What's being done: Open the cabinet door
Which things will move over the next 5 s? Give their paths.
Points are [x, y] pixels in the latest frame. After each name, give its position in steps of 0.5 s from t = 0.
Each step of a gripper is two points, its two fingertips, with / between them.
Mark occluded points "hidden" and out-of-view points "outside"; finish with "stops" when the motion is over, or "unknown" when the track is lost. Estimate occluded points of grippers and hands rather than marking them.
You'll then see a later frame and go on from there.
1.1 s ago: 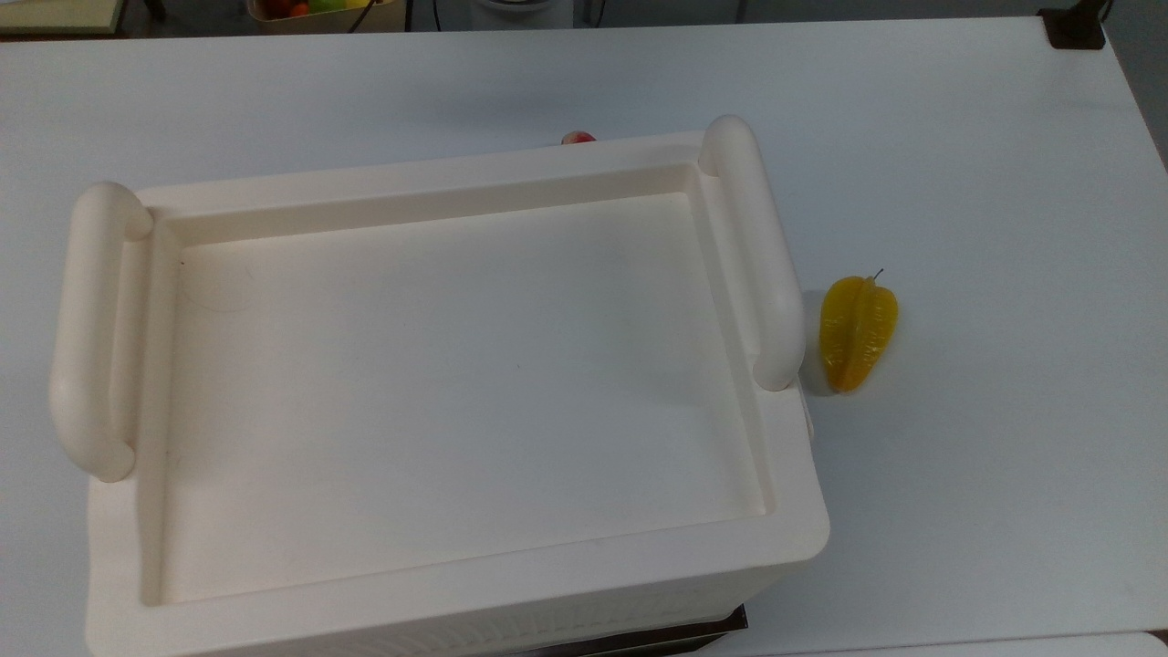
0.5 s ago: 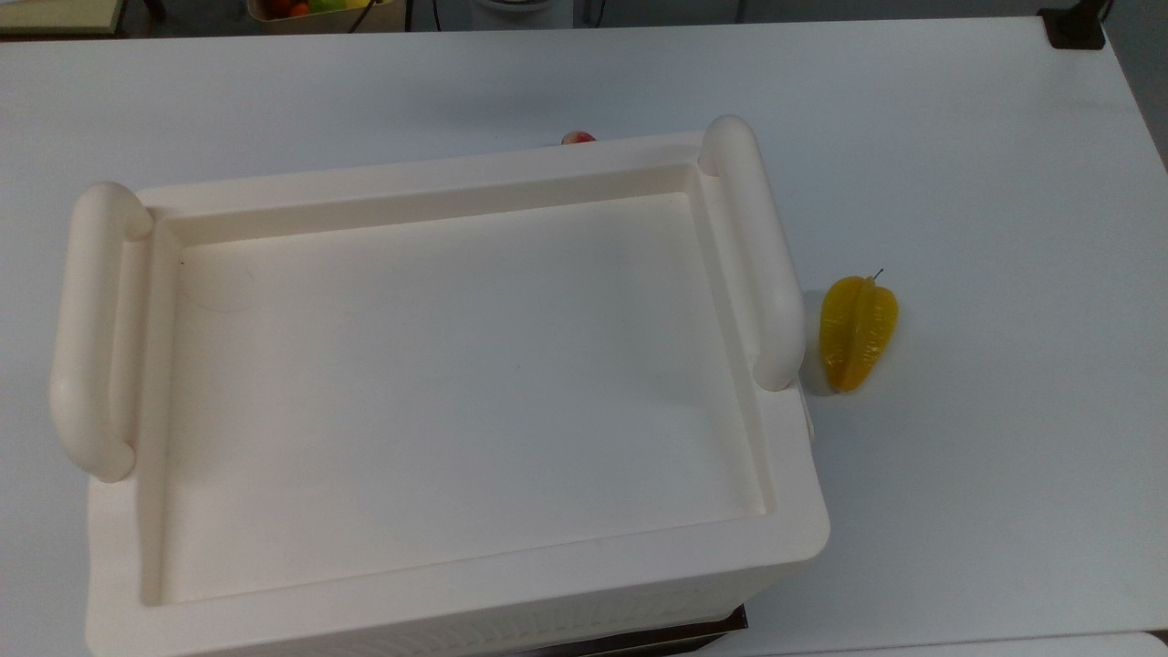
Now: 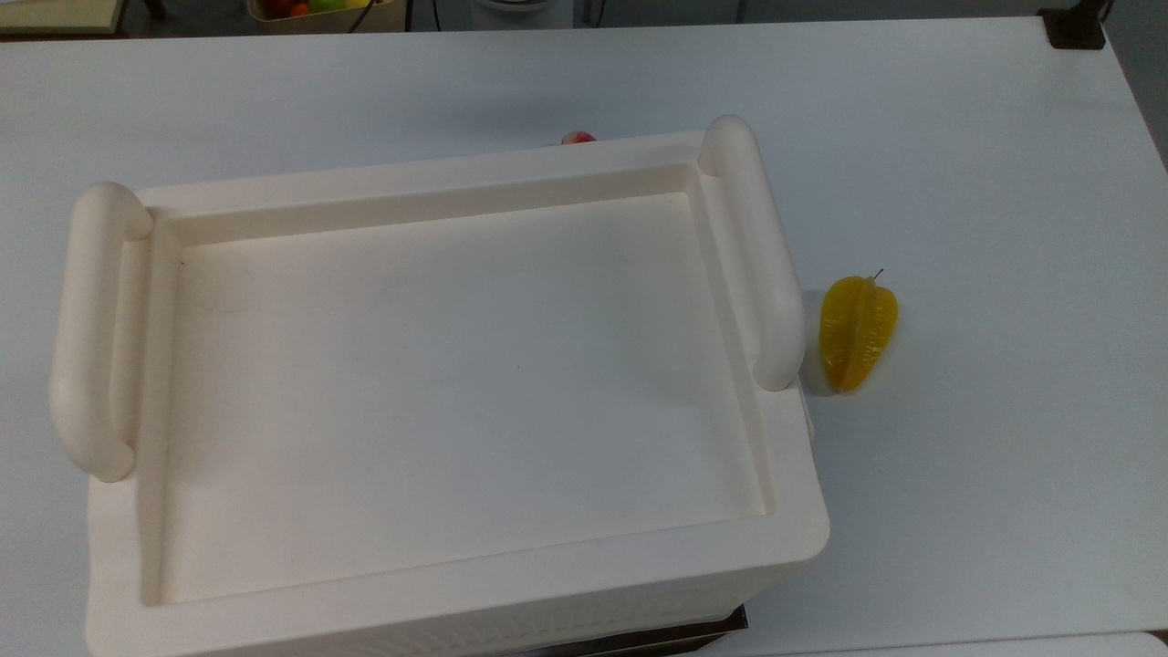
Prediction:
white cabinet door: hidden hidden hidden hidden hidden hidden hidden [436, 156] [403, 136] [396, 131] [386, 124]
gripper: outside [387, 77]/[485, 76] [497, 180]/[608, 169] [553, 255]/[666, 244] [576, 271]/[664, 262] [598, 274]/[633, 271] [591, 199]/[608, 196] [525, 117]/[541, 114] [373, 83]/[452, 73] [307, 47]/[401, 40] outside

